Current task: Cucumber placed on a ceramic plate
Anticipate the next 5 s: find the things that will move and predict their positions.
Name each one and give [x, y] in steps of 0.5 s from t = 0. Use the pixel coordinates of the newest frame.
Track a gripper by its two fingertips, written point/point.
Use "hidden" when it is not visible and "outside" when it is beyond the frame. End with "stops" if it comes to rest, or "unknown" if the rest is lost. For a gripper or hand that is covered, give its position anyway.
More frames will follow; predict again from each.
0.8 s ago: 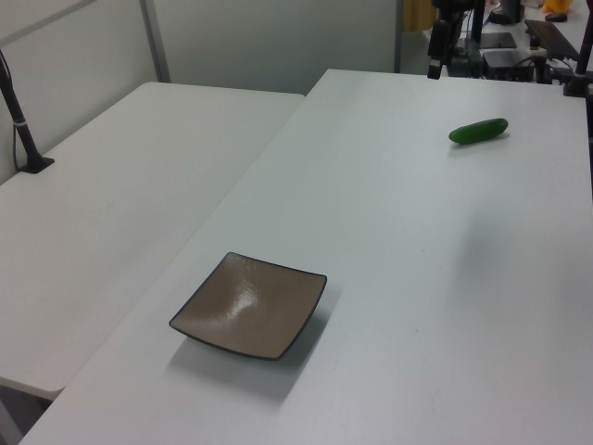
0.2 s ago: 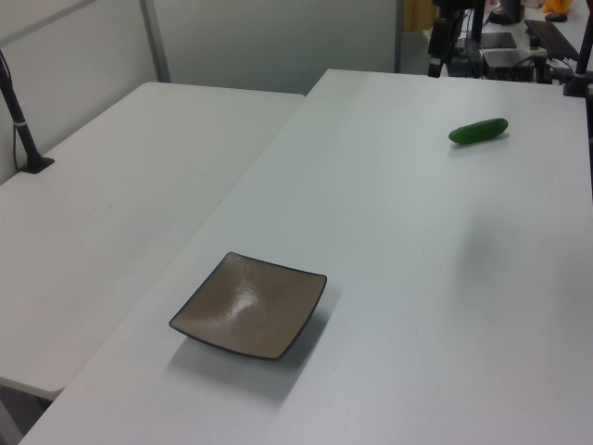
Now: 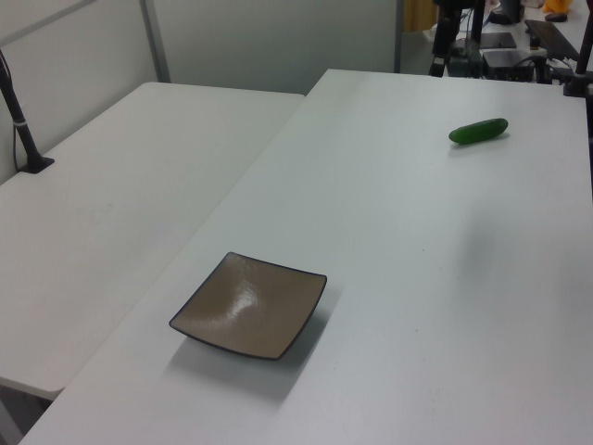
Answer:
green cucumber: [479, 131] [479, 131] [479, 131] [479, 131] [479, 131] [479, 132] [481, 128] [487, 103] [484, 73] [445, 76] [383, 100]
gripper: [443, 64]/[437, 78] [448, 53]/[465, 68] [464, 52]/[484, 64] [469, 68]/[485, 83] [464, 106]/[476, 124] [470, 127]/[480, 143] [473, 133]/[478, 141] [480, 106]/[486, 113] [480, 70]/[483, 75] [441, 80]/[439, 85] [370, 98]/[364, 103]

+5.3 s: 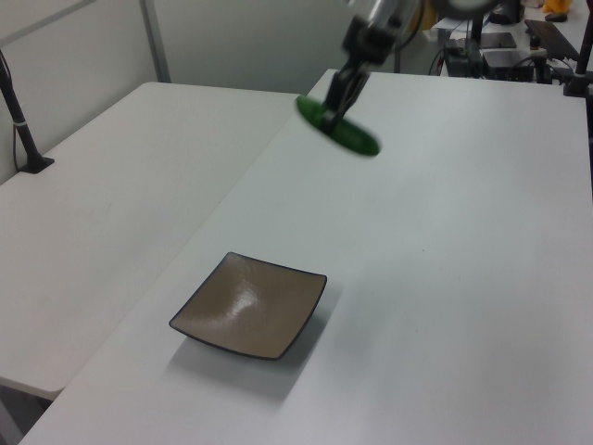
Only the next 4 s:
green cucumber: [337, 126] [286, 203] [258, 273] [248, 295] [246, 300] stops
gripper: [328, 132]/[320, 136] [279, 204]/[271, 209] [252, 269]/[244, 276] [250, 280]/[239, 290] [249, 248]/[232, 261] [296, 167]/[278, 175] [397, 92]/[381, 103] [472, 54]/[453, 67] [472, 56]/[457, 68]

